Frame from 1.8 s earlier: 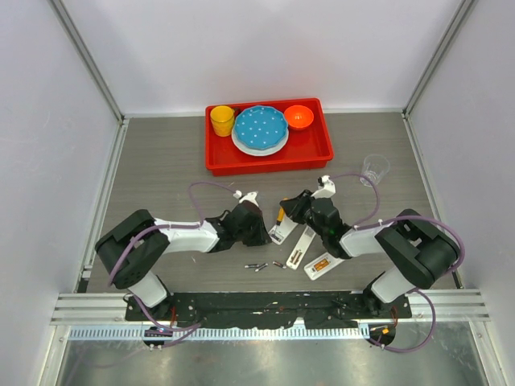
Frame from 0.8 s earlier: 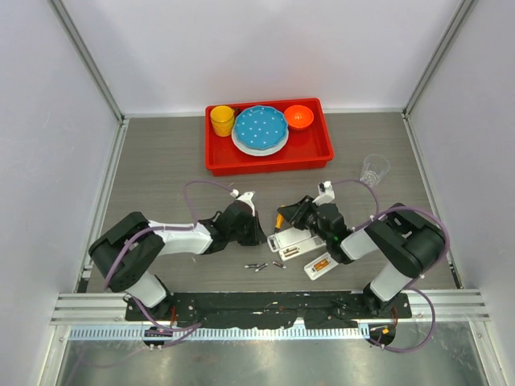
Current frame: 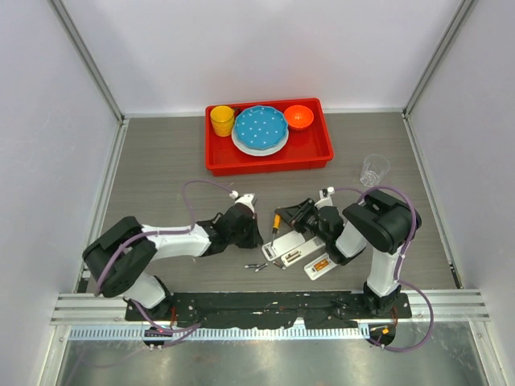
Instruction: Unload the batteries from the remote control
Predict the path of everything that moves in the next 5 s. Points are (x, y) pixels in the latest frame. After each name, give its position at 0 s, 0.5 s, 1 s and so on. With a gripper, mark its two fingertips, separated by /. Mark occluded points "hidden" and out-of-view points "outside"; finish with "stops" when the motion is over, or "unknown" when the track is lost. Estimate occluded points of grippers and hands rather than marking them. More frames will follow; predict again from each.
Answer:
orange-handled screwdriver: (275, 226) (276, 222) (279, 225) (280, 230) (279, 233) (277, 227) (273, 225) (259, 222) (255, 220) (262, 214) (265, 212)
black battery: (270, 252) (270, 252) (270, 252) (273, 252) (275, 251) (275, 246) (274, 244) (263, 241) stops
robot's left gripper: (261, 240)/(262, 240) (252, 239)/(253, 239) (256, 253)/(256, 253) (267, 254)/(268, 254) (269, 253)/(270, 253) (272, 251)/(272, 251) (273, 250)/(273, 250) (261, 250)/(262, 250) (253, 250)/(253, 250) (244, 228)/(264, 232) (259, 226)/(268, 228)
robot's right gripper: (277, 211)/(278, 213) (277, 206)/(279, 208) (280, 210)/(283, 210) (282, 216)/(286, 216) (280, 219)/(284, 219) (277, 214)/(281, 215) (269, 214)/(272, 214) (255, 208)/(259, 207) (251, 207)/(255, 207) (263, 196)/(266, 196) (265, 196)/(268, 196)

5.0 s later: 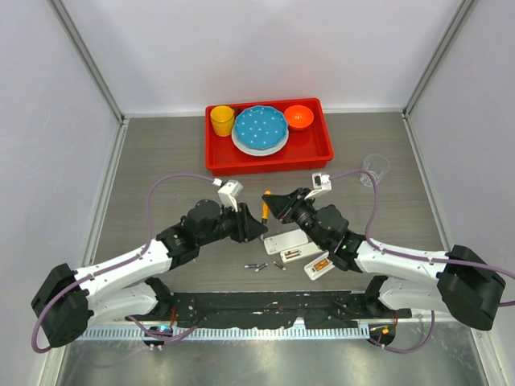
orange-handled screwdriver: (265, 212) (263, 214) (258, 214) (257, 217) (264, 213) (292, 205) (330, 197) (340, 198) (341, 199) (340, 200) (336, 203)
wide white remote: (286, 241) (286, 241) (286, 241) (286, 241) (286, 241) hidden hidden (286, 241) (286, 241) (278, 229) (271, 218)
white remote with orange-brown compartment: (325, 263) (325, 263) (325, 263) (325, 263) (325, 263) (325, 263) (325, 263) hidden (325, 263) (307, 250) (295, 242)
black battery: (261, 238) (261, 238) (261, 238) (261, 238) (261, 238) hidden hidden (258, 236) (258, 236) (252, 227) (245, 218)
robot's left gripper: (262, 226)/(267, 227) (264, 227)/(264, 228) (257, 229)/(257, 229) (255, 231)/(256, 231) (249, 228)/(260, 233) (249, 230)/(269, 239) (295, 244)/(316, 264) (309, 262)/(328, 284) (308, 263)/(319, 275) (290, 249)/(301, 260) (279, 239)/(288, 251)
robot's right gripper: (264, 196)/(267, 196) (261, 197)/(271, 197) (263, 193)/(277, 194) (255, 205)/(260, 205) (259, 206)/(261, 206) (307, 183)/(311, 182) (334, 186)/(338, 186) (342, 188)/(347, 188) (344, 190)/(349, 190) (343, 190)/(348, 190) (337, 194)/(342, 194)

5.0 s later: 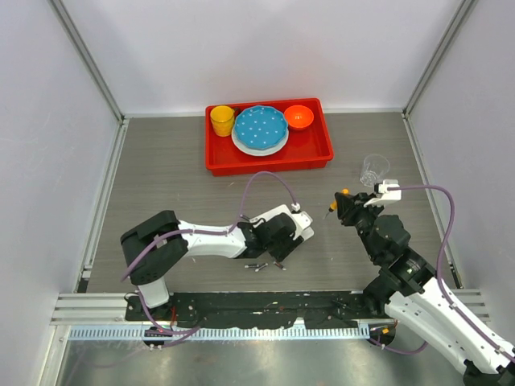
orange-handled screwdriver: (336, 203) (324, 210) (315, 214) (311, 215) (311, 216) (310, 216) (309, 216) (310, 213) (316, 212) stops
robot's left gripper: (278, 239)/(287, 250) (268, 237)/(282, 255) (272, 243)/(282, 258) (277, 250)/(286, 266) (268, 244)/(279, 259) (276, 242)/(284, 254) (278, 243)/(285, 254) (281, 243)/(292, 260) (288, 241)/(299, 257) stops
robot's right gripper: (337, 194)/(342, 194) (324, 199)/(329, 199) (316, 204)/(321, 204) (312, 204)/(316, 204) (312, 204)/(316, 204) (311, 205)/(315, 205) (305, 209)/(309, 209) (311, 203)/(316, 203) (317, 202)/(322, 202) (318, 201)/(322, 201) (314, 200)/(318, 200)

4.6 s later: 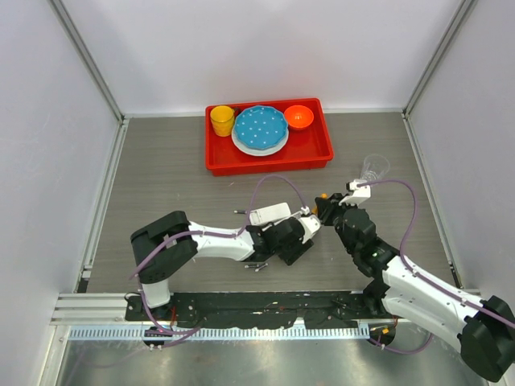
orange-handled screwdriver: (316, 209) (315, 213) (313, 217) (312, 216) (311, 216) (309, 216) (308, 217) (306, 219) (306, 221) (309, 217) (316, 216)
robot's left gripper: (289, 241)/(298, 253) (283, 238)/(296, 255) (282, 237)/(292, 249) (283, 238)/(292, 249) (284, 239)/(293, 249) (284, 238)/(294, 249) (283, 238)/(293, 248) (282, 238)/(291, 248) (282, 239)/(292, 249) (283, 239)/(293, 249) (289, 249)/(299, 264)
robot's right gripper: (317, 200)/(321, 200) (312, 201)/(317, 201) (311, 211)/(315, 210) (310, 210)/(314, 210) (309, 209)/(314, 208) (307, 208)/(312, 208) (305, 208)/(310, 207) (302, 212)/(306, 212) (302, 217)/(306, 217) (308, 209)/(312, 209) (319, 206)/(324, 206)

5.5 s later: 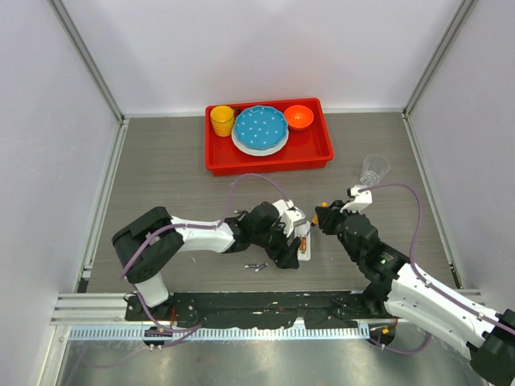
orange-handled screwdriver: (315, 219) (311, 223) (309, 223) (306, 226) (303, 228) (302, 230) (294, 230) (301, 224) (309, 224) (313, 226) (314, 229)
orange battery: (302, 244) (300, 244) (301, 244) (299, 245) (298, 246) (297, 247) (282, 260) (257, 287) (252, 292) (255, 289) (255, 289)
robot's left gripper: (289, 251)/(299, 265) (284, 240)/(294, 251) (284, 240)/(294, 251) (284, 240)/(294, 251) (284, 240)/(294, 251) (283, 240)/(293, 250) (281, 237)/(292, 246) (286, 242)/(295, 251) (299, 258)/(305, 266) (296, 250)/(297, 252) (293, 250)/(293, 251)
robot's right gripper: (318, 209)/(322, 209) (313, 212)/(317, 212) (309, 211)/(314, 211) (305, 216)/(309, 215) (303, 217)/(308, 216) (301, 219)/(306, 219) (291, 219)/(295, 218) (300, 213)/(305, 212) (312, 209)/(317, 209) (314, 213)/(319, 214) (316, 220)/(320, 220)

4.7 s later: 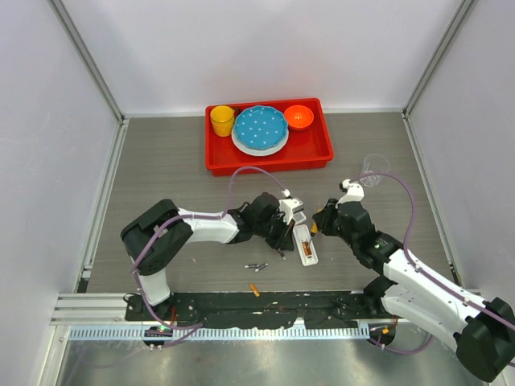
white remote with orange-brown compartment: (305, 245) (306, 245) (307, 245) (307, 246) (309, 247) (313, 253) stops
orange battery: (307, 249) (307, 249) (307, 249) (307, 249) (305, 250) (298, 254) stops
robot's left gripper: (294, 248)/(294, 248) (295, 252)/(296, 252) (298, 252)/(298, 252) (299, 252)/(299, 252) (299, 252)/(299, 252) (300, 250)/(300, 250) (292, 244)/(295, 247) (279, 219)/(296, 232) (232, 211)/(257, 214) (215, 221)/(241, 218) (214, 224)/(241, 220)

